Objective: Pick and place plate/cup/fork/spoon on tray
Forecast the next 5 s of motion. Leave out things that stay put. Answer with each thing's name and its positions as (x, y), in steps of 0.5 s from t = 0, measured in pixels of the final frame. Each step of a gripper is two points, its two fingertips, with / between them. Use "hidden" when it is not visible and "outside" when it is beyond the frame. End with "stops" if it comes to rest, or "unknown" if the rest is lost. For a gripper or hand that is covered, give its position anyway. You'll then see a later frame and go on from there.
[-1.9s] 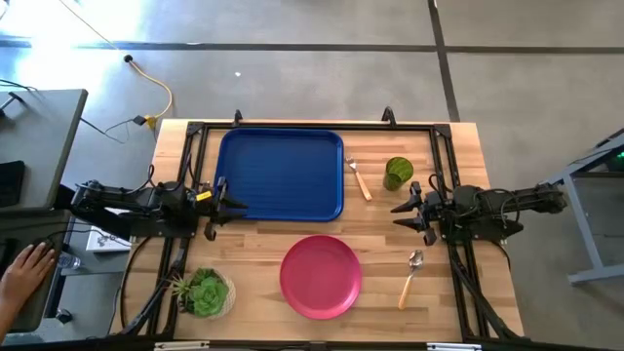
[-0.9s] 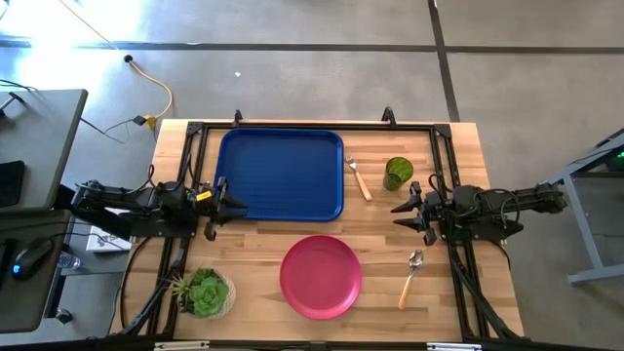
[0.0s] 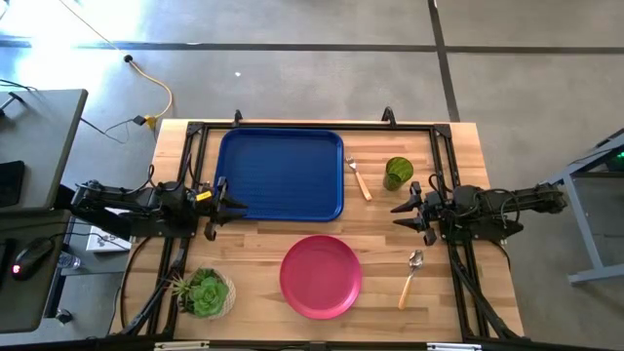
robot's left gripper: (248, 209)/(247, 215) (248, 209)/(247, 215) (248, 209)/(247, 215) (247, 205)/(245, 210) (246, 199)/(244, 203) (242, 190)/(239, 198) (237, 174)/(237, 184) (264, 180)/(266, 191) (286, 198)/(289, 208) (292, 218)/(294, 228) (295, 233)/(297, 243)

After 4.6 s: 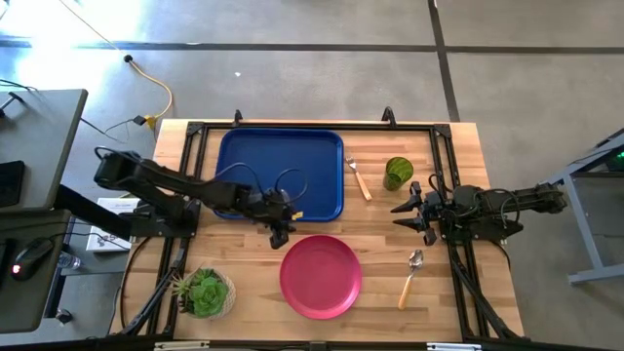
pink plate: (320, 277) (320, 277) (320, 277) (317, 275) (315, 276) (317, 281) (327, 262) (322, 209) (301, 172) (285, 174) (279, 176)
robot's left gripper: (293, 221)/(295, 231) (295, 234)/(297, 244) (295, 239)/(297, 249) (295, 239)/(298, 249) (296, 243)/(297, 246) (305, 248)/(305, 248) (313, 232)/(313, 232) (296, 180)/(296, 180) (261, 155)/(261, 155) (251, 166)/(251, 166) (245, 172)/(246, 172)

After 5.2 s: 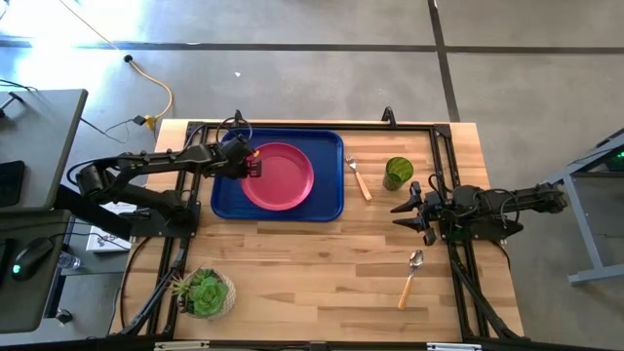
robot's left gripper: (245, 172)/(246, 172) (244, 171)/(246, 171) (245, 169)/(248, 169) (253, 152)/(257, 153) (277, 146)/(280, 148) (284, 164)/(287, 166) stops
robot's right gripper: (393, 222)/(391, 213) (393, 222)/(391, 213) (393, 222)/(391, 213) (392, 214)/(390, 206) (400, 191)/(398, 186) (421, 156)/(422, 150) (405, 165)/(410, 158) (391, 177)/(398, 173) (383, 174)/(390, 171) (384, 175)/(391, 172) (382, 182)/(389, 179)

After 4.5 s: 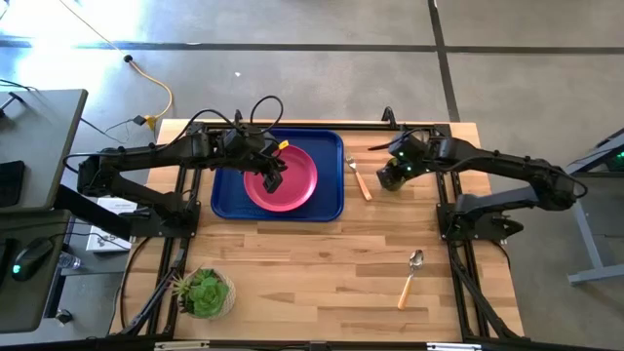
green cup: (398, 174) (398, 174) (398, 174) (394, 165) (373, 117) (356, 92) (343, 110) (337, 126) (329, 138) (326, 145) (326, 147)
robot's right gripper: (384, 175)/(391, 172) (382, 182)/(389, 179) (386, 179)/(387, 179) (382, 166)/(383, 166) (366, 117)/(366, 117) (350, 99)/(350, 99) (339, 126)/(339, 126) (332, 135)/(332, 135) (324, 150)/(324, 150) (323, 157)/(323, 157) (323, 155)/(323, 155)

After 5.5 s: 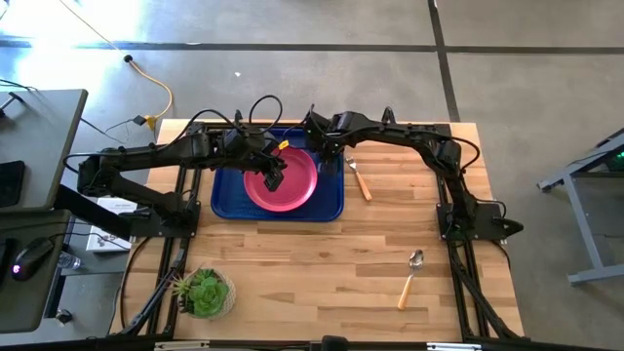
robot's right gripper: (323, 156)/(323, 156) (323, 157)/(323, 153) (322, 150)/(323, 146) (339, 170)/(341, 166) (338, 189)/(340, 185) (344, 179)/(346, 174) (383, 172)/(386, 168) (395, 173)/(400, 169) (374, 182)/(382, 176) (365, 180)/(372, 174) (361, 189)/(369, 183)

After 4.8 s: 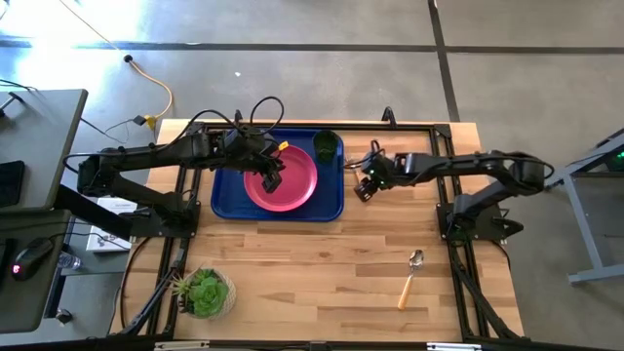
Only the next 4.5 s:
fork with wooden handle: (359, 178) (359, 179) (360, 179) (360, 180) (362, 182) (363, 185) (359, 193) (352, 207) (342, 231) (347, 262)
robot's right gripper: (362, 185)/(370, 179) (357, 189)/(364, 183) (358, 189)/(365, 184) (360, 188)/(363, 187) (361, 189)/(363, 188) (362, 198)/(364, 198) (362, 198)/(364, 198) (354, 219)/(356, 218) (343, 248)/(345, 248) (344, 271)/(347, 271)

